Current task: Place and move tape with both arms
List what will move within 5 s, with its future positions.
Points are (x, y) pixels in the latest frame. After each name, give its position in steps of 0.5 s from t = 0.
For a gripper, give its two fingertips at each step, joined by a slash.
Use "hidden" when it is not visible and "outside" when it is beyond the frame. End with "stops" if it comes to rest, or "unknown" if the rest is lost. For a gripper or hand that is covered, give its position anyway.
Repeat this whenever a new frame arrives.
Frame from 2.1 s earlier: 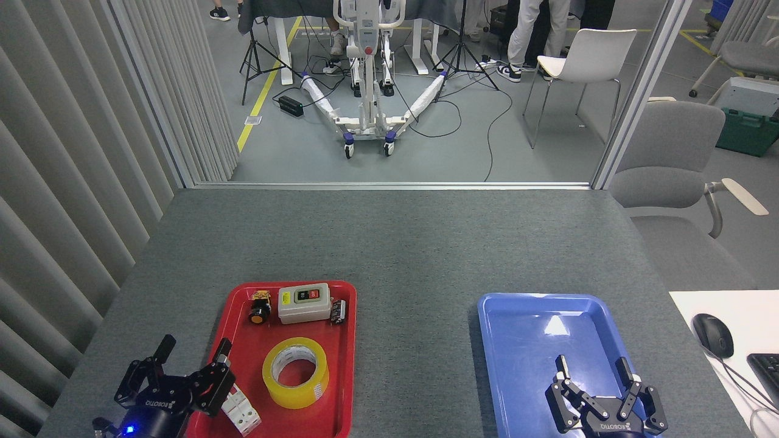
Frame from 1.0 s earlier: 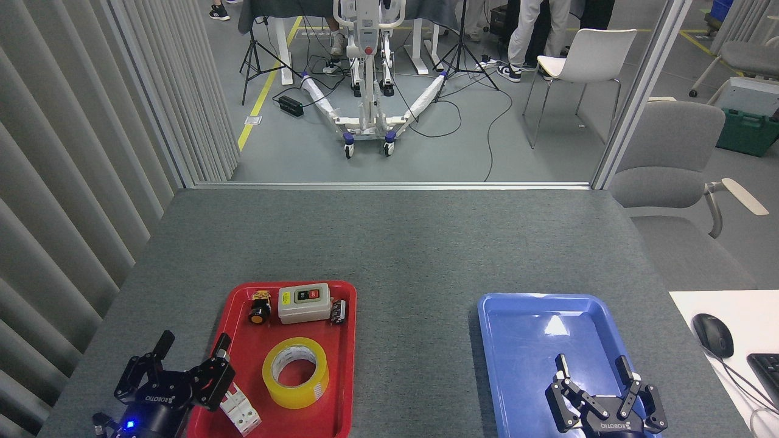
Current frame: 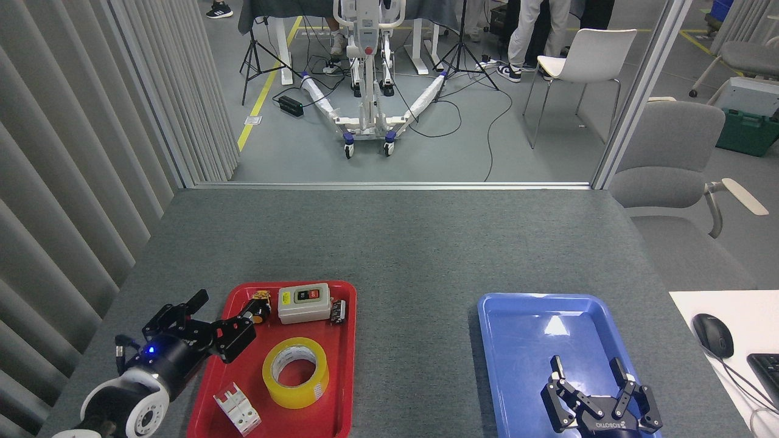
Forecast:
yellow tape roll: (296, 372) (296, 372) (296, 372) (296, 372) (296, 371) (297, 370) (395, 323) (439, 344) (447, 349) stops
robot's left gripper: (211, 293)/(257, 303) (241, 307)/(280, 323) (253, 331)/(287, 345) (253, 347)/(287, 361) (250, 363)/(274, 374) (284, 360)/(284, 360) (392, 311)/(392, 311) (438, 340)/(438, 340) (444, 344)/(444, 344) (444, 344)/(444, 344) (450, 349)/(450, 349)
robot's right gripper: (609, 358)/(555, 358) (610, 357)/(555, 357) (612, 357)/(557, 357) (613, 356)/(558, 357) (612, 356)/(557, 357) (612, 357)/(557, 357) (612, 356)/(557, 357) (600, 357)/(549, 371) (598, 369)/(560, 407) (551, 361)/(518, 406) (517, 363)/(487, 412)

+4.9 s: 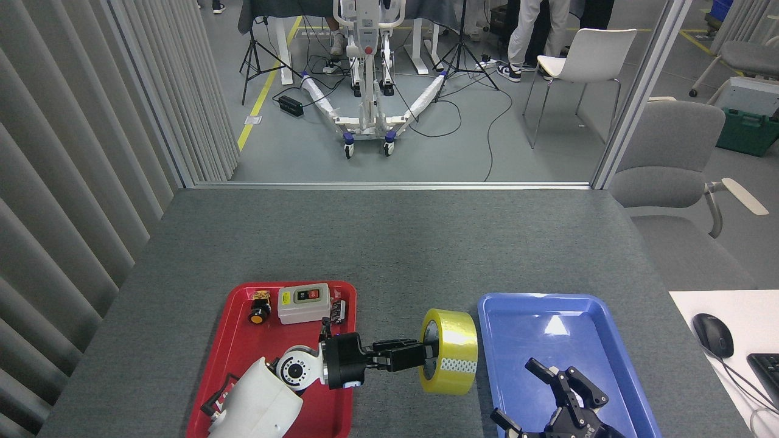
yellow tape roll: (448, 352) (461, 365) (459, 366) (459, 367) (494, 365) (533, 355) (564, 348) (577, 360) (577, 371) (569, 373) (561, 375)
robot's left gripper: (446, 346)/(446, 346) (458, 357)/(458, 357) (457, 358)/(457, 358) (442, 353)/(454, 365) (411, 324)/(422, 336) (276, 276)/(299, 281) (171, 327)/(221, 324) (202, 360)/(244, 360) (200, 359)/(241, 358) (203, 356)/(244, 355) (195, 332)/(237, 332)
robot's right gripper: (525, 363)/(494, 411) (485, 372)/(456, 425) (465, 377)/(444, 416) (455, 391)/(451, 398) (474, 394)/(474, 394) (515, 385)/(515, 385) (529, 360)/(529, 360) (552, 370)/(552, 370) (559, 370)/(543, 371) (574, 375)/(529, 377) (593, 341)/(547, 345)

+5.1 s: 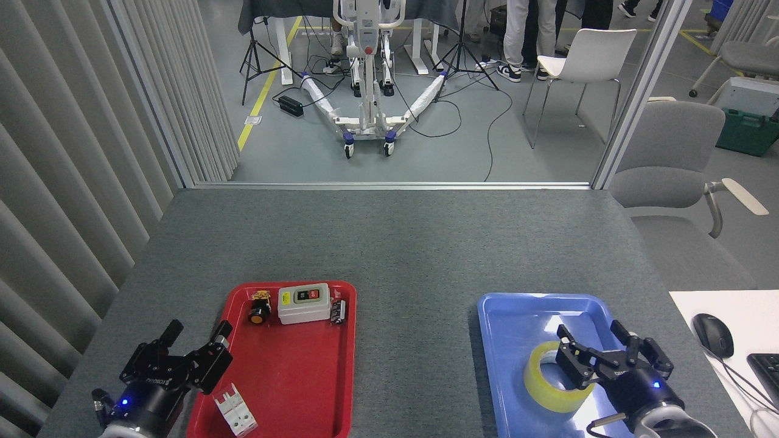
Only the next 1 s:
robot's right gripper: (608, 324)/(561, 330) (633, 341)/(580, 344) (636, 356)/(582, 358)

